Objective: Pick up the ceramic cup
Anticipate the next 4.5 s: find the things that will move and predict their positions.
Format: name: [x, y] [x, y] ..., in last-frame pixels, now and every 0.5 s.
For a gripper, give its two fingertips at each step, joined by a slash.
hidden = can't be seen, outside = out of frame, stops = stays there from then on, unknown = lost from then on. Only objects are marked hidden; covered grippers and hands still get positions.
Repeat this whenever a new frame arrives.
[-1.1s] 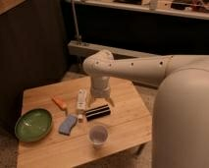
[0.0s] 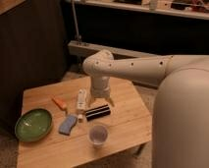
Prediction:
pale lavender cup: [98, 136] [98, 136] [98, 136] [98, 136] [98, 136] [98, 136] [98, 136] [98, 135] [98, 133] [98, 130]
robot's right gripper: [90, 106]/[112, 104] [90, 106]/[112, 104] [90, 106]/[112, 104] [93, 105]/[115, 104] [101, 112]/[125, 113] [96, 131]/[119, 130] [99, 134]/[122, 135] [99, 136]/[116, 137] [102, 135]/[106, 135] [104, 127]/[105, 127]

